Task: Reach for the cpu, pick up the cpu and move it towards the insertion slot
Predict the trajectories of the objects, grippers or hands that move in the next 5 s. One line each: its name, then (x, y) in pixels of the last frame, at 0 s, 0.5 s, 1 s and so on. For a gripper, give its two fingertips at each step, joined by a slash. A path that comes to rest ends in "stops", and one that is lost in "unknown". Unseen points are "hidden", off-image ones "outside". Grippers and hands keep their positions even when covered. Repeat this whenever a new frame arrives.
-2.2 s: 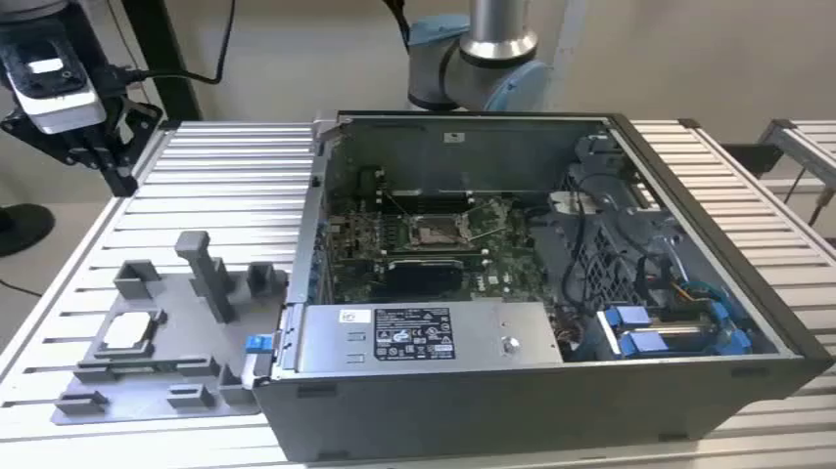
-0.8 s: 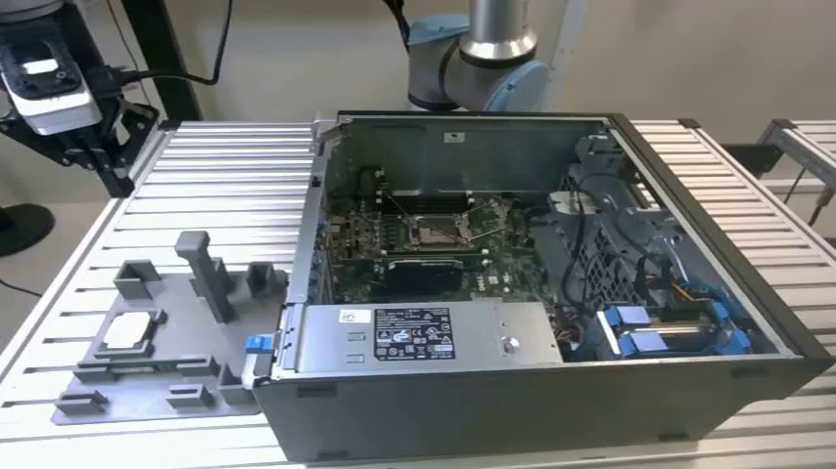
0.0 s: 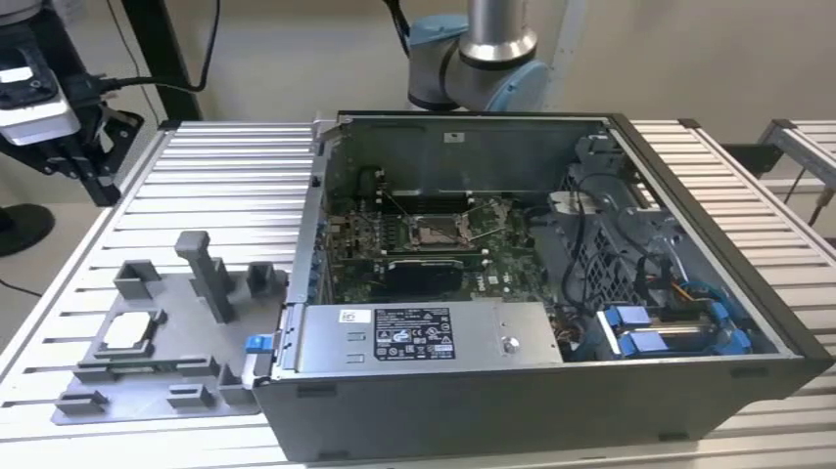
gripper: (109, 196)/(109, 196) (97, 203)/(97, 203) (88, 208)/(88, 208) (80, 208)/(80, 208) (74, 211)/(74, 211) (76, 209)/(76, 209) stops

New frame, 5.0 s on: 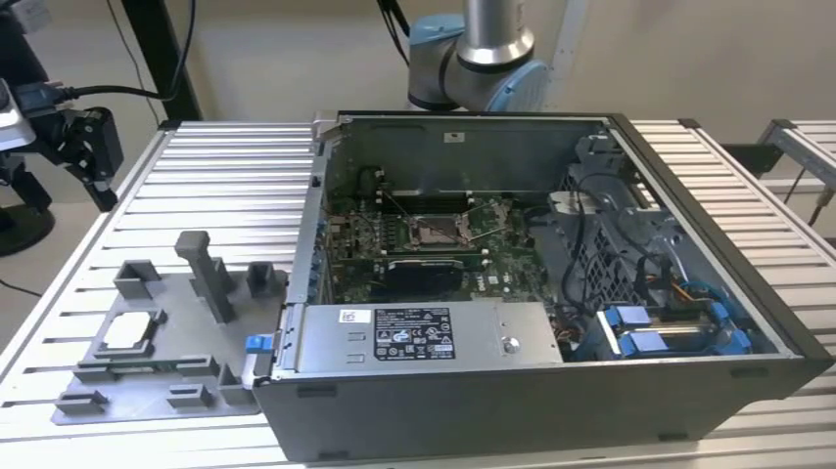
gripper: (78, 205)/(78, 205) (120, 195)/(22, 196) (121, 195)/(22, 196) (121, 195)/(23, 196) (122, 198)/(25, 199) (124, 202)/(27, 203) (127, 206)/(31, 207) (129, 210)/(34, 212) stops

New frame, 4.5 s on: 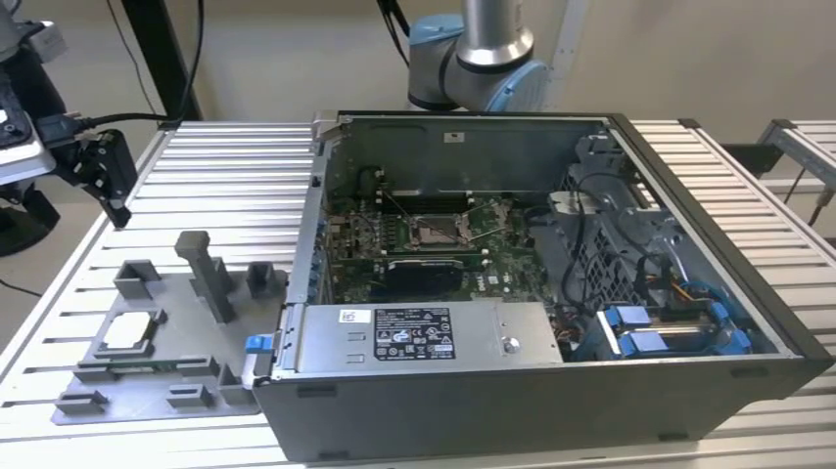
gripper: (130, 213)/(35, 214) (131, 215)/(37, 217) (133, 219)/(40, 221) (135, 223)/(43, 224) (136, 226)/(45, 227) (138, 229)/(47, 231) (140, 232)/(50, 234) (141, 235)/(52, 237) (143, 239)/(55, 241) (144, 242)/(57, 244) (146, 245)/(59, 247)

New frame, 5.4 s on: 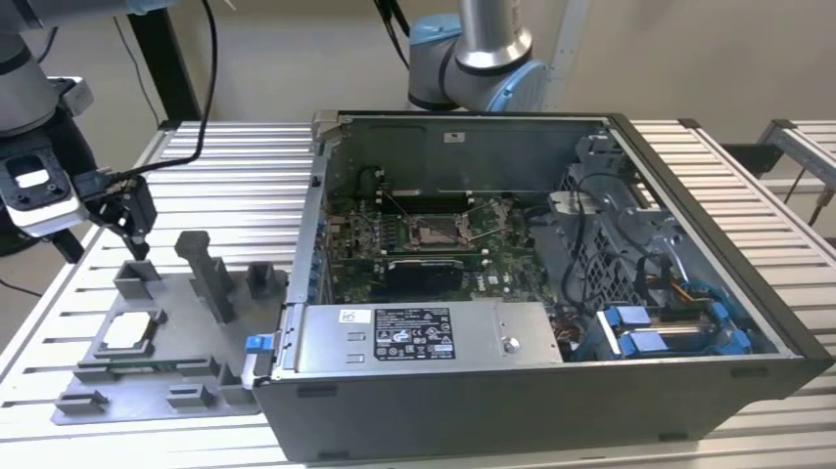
gripper: (146, 246)/(60, 248) (147, 246)/(60, 248) (147, 247)/(61, 250) (149, 250)/(63, 253) (150, 253)/(65, 255) (150, 256)/(65, 258) (149, 262)/(64, 264) (148, 273)/(63, 276) (146, 286)/(60, 289) (147, 293)/(62, 296) (146, 297)/(62, 301)

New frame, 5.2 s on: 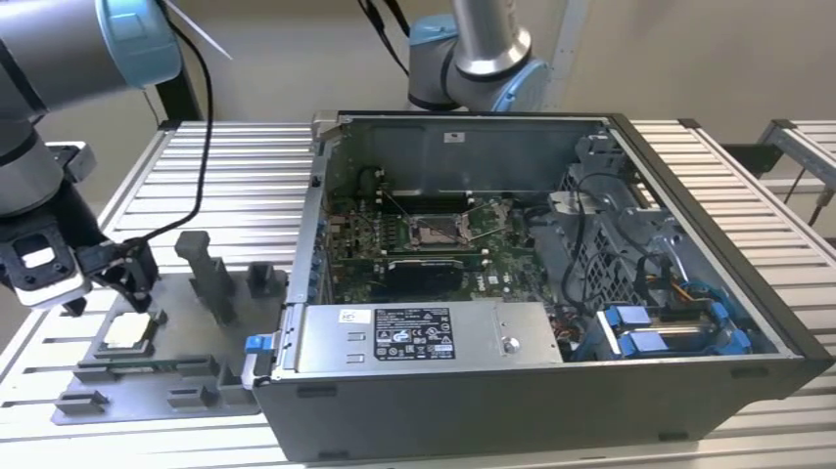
gripper: (147, 299)/(62, 302) (147, 302)/(63, 306) (147, 306)/(64, 310) (149, 310)/(67, 313) (151, 313)/(70, 317) (153, 317)/(73, 321) (154, 319)/(75, 323) stops

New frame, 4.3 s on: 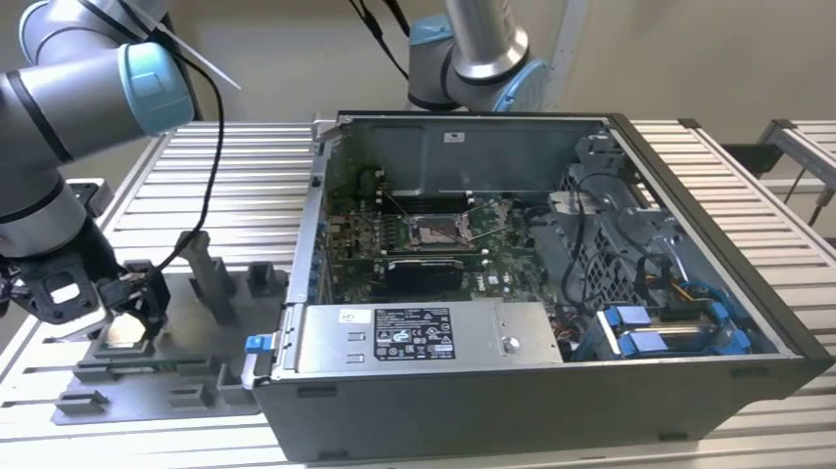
silver square CPU: (127, 331) (126, 331) (125, 330) (124, 330) (124, 329) (124, 327) (118, 319) (112, 311) (107, 305) (101, 298) (96, 292)
gripper: (157, 322)/(78, 326) (157, 322)/(78, 326) (158, 323)/(79, 326) (158, 323)/(79, 327) (123, 330)/(123, 330) (123, 330)/(123, 330) (118, 323)/(118, 323) (113, 315)/(113, 315) (110, 312)/(110, 312) (104, 304)/(104, 304) (99, 296)/(99, 296)

